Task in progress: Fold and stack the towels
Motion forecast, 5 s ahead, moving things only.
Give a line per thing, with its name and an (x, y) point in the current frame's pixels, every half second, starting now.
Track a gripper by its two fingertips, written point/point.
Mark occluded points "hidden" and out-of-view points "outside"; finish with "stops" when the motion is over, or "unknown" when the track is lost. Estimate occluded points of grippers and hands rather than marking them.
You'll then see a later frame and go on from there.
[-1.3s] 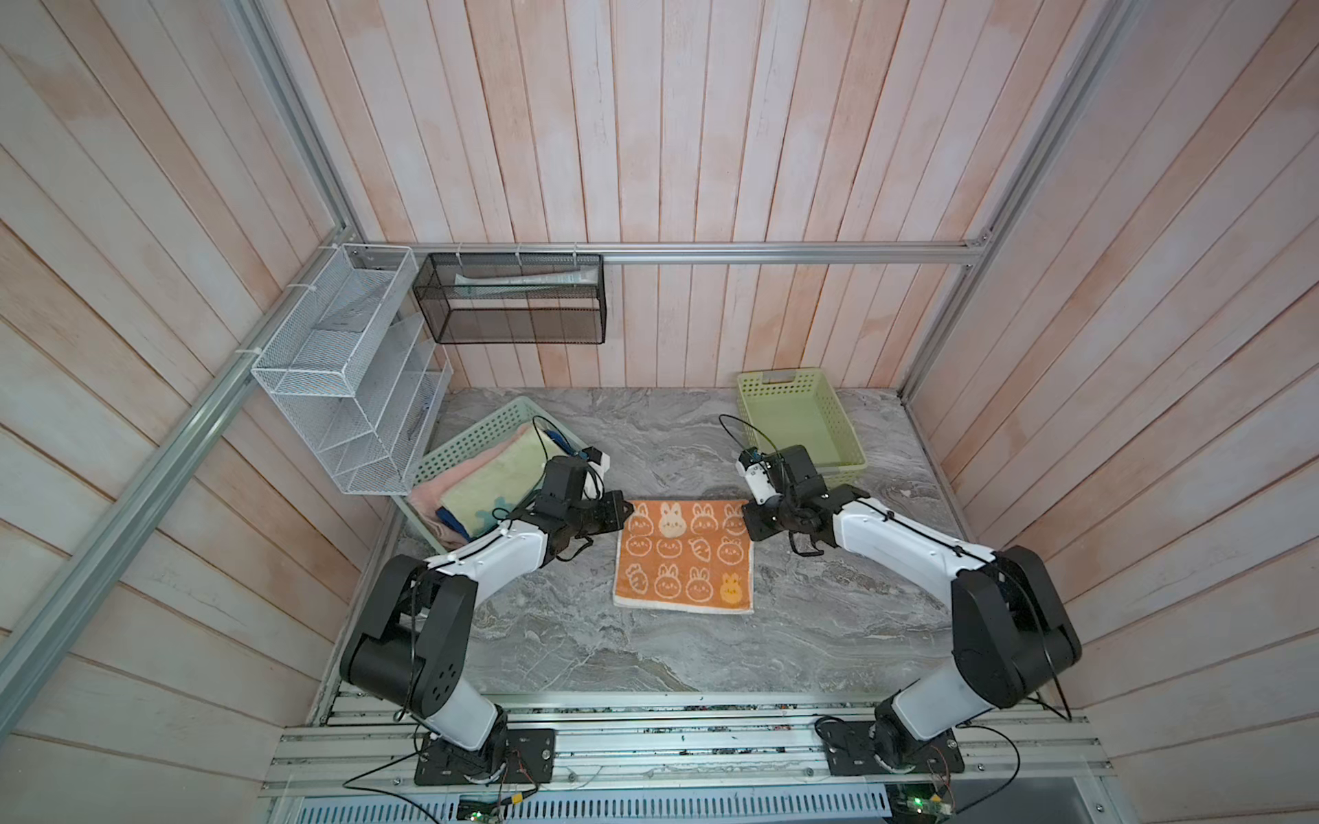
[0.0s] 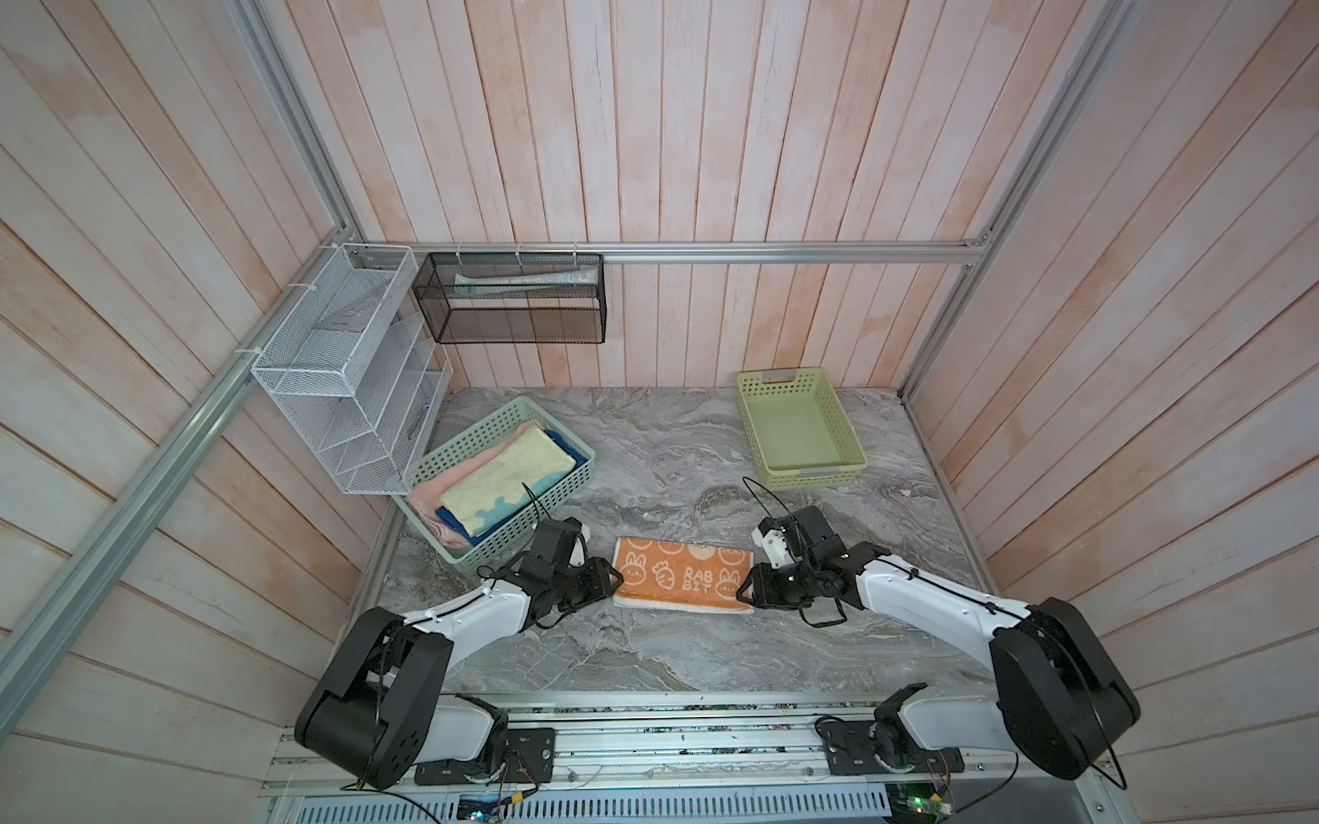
orange patterned towel: (684, 575) (684, 575) (684, 576) (684, 583) (684, 583) (695, 579) (688, 542) (629, 437) (561, 408) (536, 445) (520, 464)
robot's left gripper: (606, 587)/(622, 580) (616, 579)/(617, 579) (618, 565)/(618, 565) (603, 605)/(621, 598) (610, 591)/(629, 580) (636, 583)/(638, 582) (639, 520)/(640, 520) (603, 413)/(604, 413) (534, 374)/(535, 374) (492, 465)/(493, 465) (465, 484)/(475, 477)
robot's right gripper: (738, 596)/(752, 597) (745, 592)/(746, 592) (748, 573)/(748, 573) (753, 602)/(766, 603) (745, 596)/(759, 595) (739, 591)/(753, 590) (740, 574)/(754, 571) (740, 571)/(753, 569) (737, 563)/(750, 560) (735, 557)/(748, 555) (738, 550)/(752, 547)

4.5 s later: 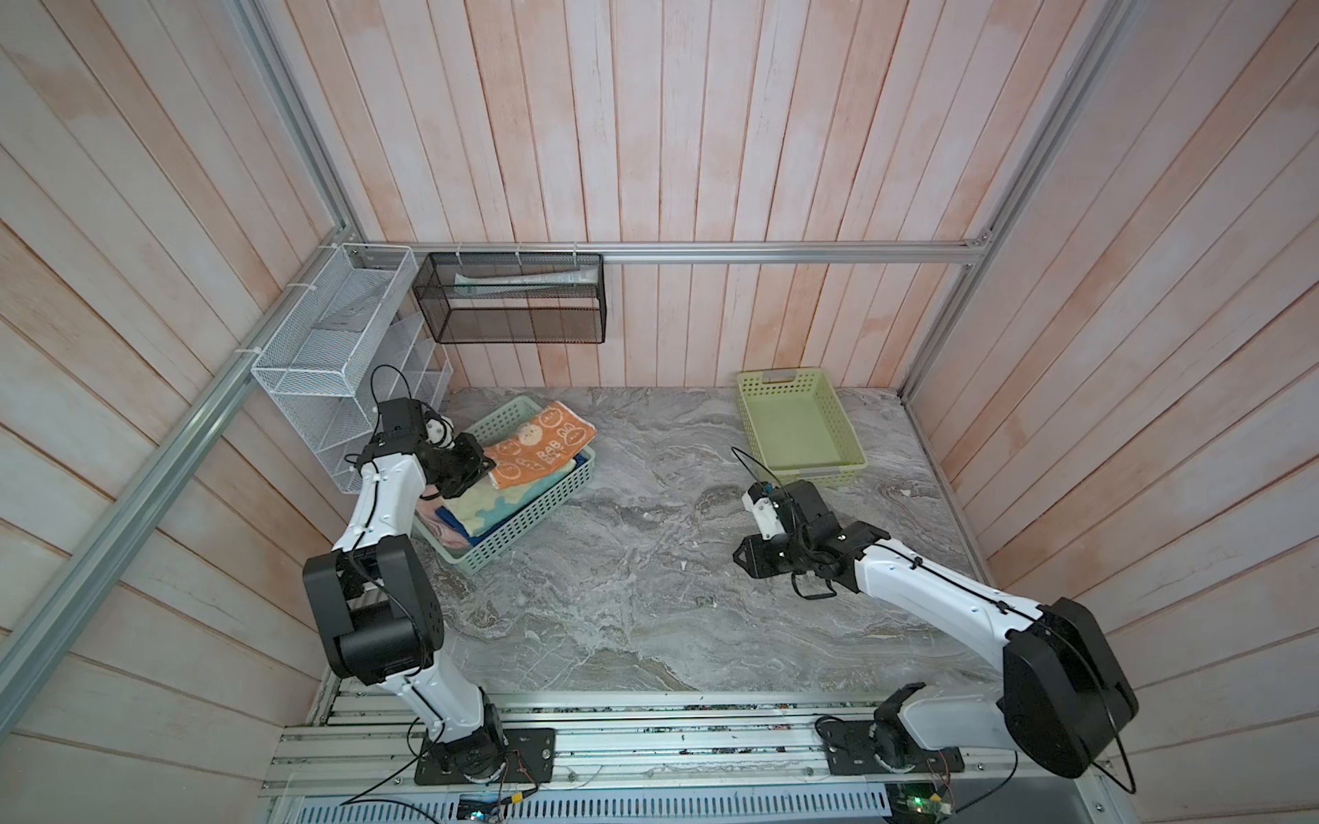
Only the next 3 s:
orange patterned towel: (536, 445) (520, 464) (511, 476) stops
robot's left gripper: (492, 465)/(493, 465) (465, 484)/(475, 477) (447, 467)/(462, 459) (471, 465)/(518, 453) (474, 515)/(524, 508) (481, 504)/(529, 499) (486, 494)/(535, 493)
robot's right gripper: (735, 557)/(748, 555) (738, 550)/(752, 547) (772, 512)/(795, 508) (845, 486)/(903, 494) (862, 507)/(916, 521) (861, 499)/(913, 512) (859, 497)/(910, 510)

